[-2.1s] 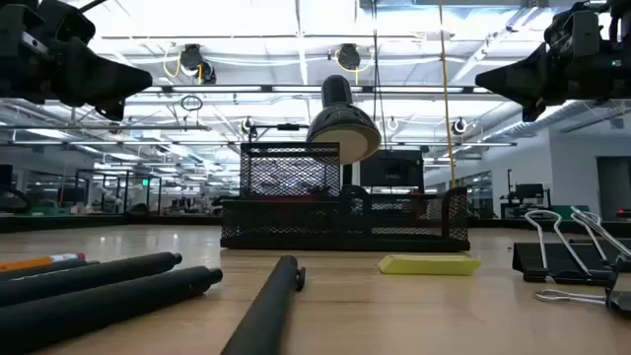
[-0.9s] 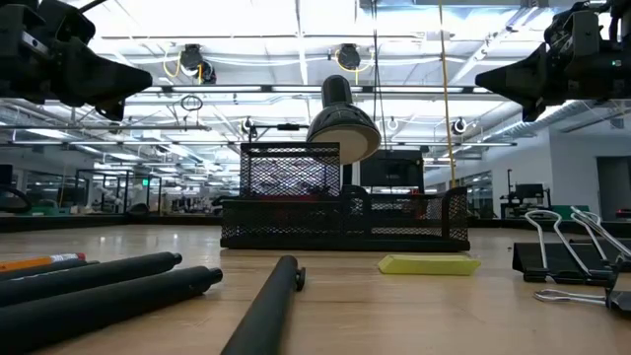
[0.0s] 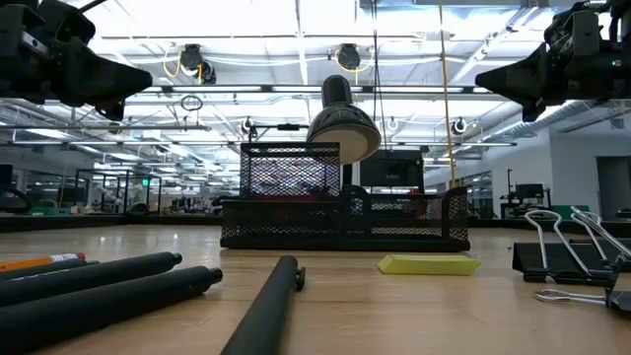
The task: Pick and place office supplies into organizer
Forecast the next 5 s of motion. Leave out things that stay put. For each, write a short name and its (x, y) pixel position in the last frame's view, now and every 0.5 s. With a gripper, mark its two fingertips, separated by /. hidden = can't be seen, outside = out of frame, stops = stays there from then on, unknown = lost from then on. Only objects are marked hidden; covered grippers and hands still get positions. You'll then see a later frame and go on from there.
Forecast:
robot's right gripper: (480, 84)/(479, 84) (480, 84)/(479, 84) (480, 84)/(479, 84) (480, 84)/(479, 84) (480, 84)/(479, 84) (480, 84)/(479, 84) (480, 84)/(479, 84) (480, 84)/(479, 84) (480, 84)/(479, 84) (482, 72)/(481, 73) (480, 47)/(472, 56)

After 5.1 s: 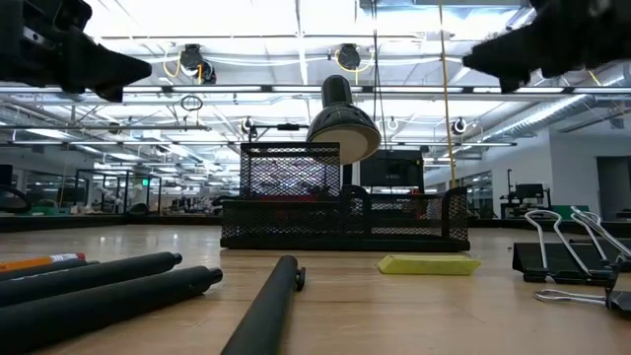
black binder clip: (596, 248) (596, 248) (596, 248) (596, 248) (596, 248) (597, 247) (600, 247) (589, 227) (575, 202) (370, 61) (298, 133)
robot's right gripper: (471, 46)/(464, 55) (489, 46)/(472, 64) (592, 113)/(554, 143) (579, 175)/(547, 192) (600, 208)/(563, 223) (603, 233)/(573, 240) (586, 218)/(562, 228) (582, 224)/(571, 227) (554, 171)/(554, 171) (368, 42)/(368, 42) (301, 119)/(301, 119)

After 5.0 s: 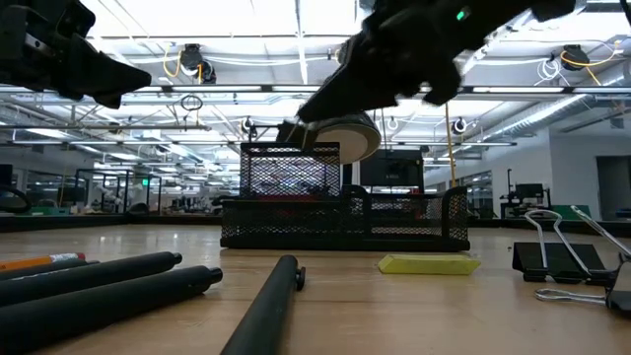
black binder clip: (298, 133) (301, 170) (307, 209) (307, 211) (308, 216) (310, 224) stops
robot's right gripper: (301, 119)/(301, 119) (305, 153)/(305, 153) (303, 193)/(303, 193) (303, 197)/(304, 194) (304, 191)/(305, 188) (302, 136)/(303, 134) (473, 85)/(445, 105) (528, 182)/(499, 196) (548, 193)/(515, 212) (559, 217)/(529, 232) (558, 216)/(530, 232)

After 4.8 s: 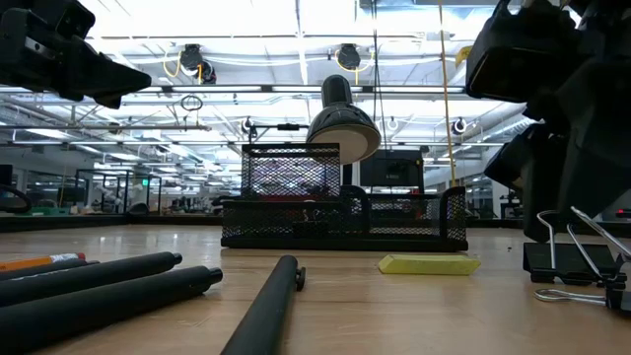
black binder clip: (568, 253) (568, 253) (570, 255) (571, 258) (563, 253) (529, 235) (409, 159) (320, 128) (286, 152) (280, 192) (262, 219)
robot's right gripper: (557, 216)/(530, 232) (575, 215)/(550, 230) (548, 213)/(540, 218) (543, 217)/(540, 219) (559, 235)/(546, 241) (530, 210)/(530, 210) (399, 140)/(399, 140) (310, 105)/(310, 105) (296, 141)/(296, 141) (297, 191)/(297, 190) (296, 191)/(298, 187)

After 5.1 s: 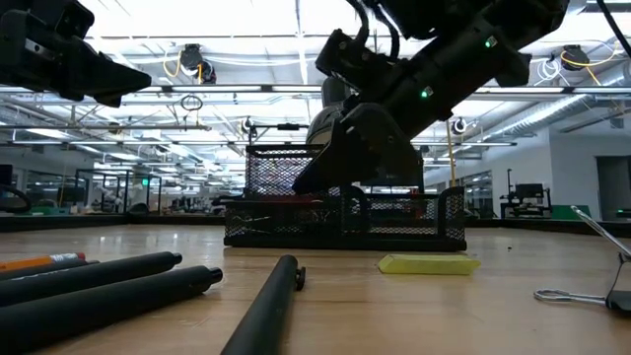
black binder clip: (609, 278) (609, 278) (609, 278) (609, 278) (609, 278) (609, 278) (608, 276) (580, 225) (455, 48) (304, 55) (276, 168)
robot's right gripper: (298, 184)/(300, 180) (408, 36)/(388, 56) (593, 97)/(521, 138) (591, 187)/(529, 212) (608, 205)/(543, 229) (621, 204)/(549, 228) (599, 211)/(555, 225) (597, 201)/(595, 201) outside (292, 50)/(291, 50) (271, 168)/(271, 168)

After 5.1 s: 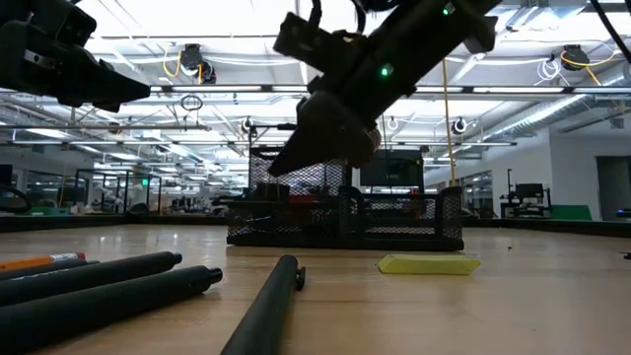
black binder clip: (270, 190) (274, 204) (279, 217) stops
robot's left gripper: (151, 92)/(148, 91) (151, 93)/(148, 91) (151, 93)/(148, 91) (153, 97)/(150, 95) (178, 103)/(178, 103) (215, 135)/(215, 135) (258, 160)/(258, 160) (271, 181)/(271, 181) (269, 175)/(269, 175) (250, 118)/(250, 118) (198, 42)/(198, 42)
robot's right gripper: (276, 167)/(276, 167) (293, 184)/(293, 184) (291, 190)/(292, 186) (294, 109)/(295, 108) (355, 130)/(355, 130) (418, 179)/(418, 179) (436, 213)/(436, 213) (453, 228)/(453, 228) (440, 221)/(439, 221) (415, 136)/(415, 136) outside

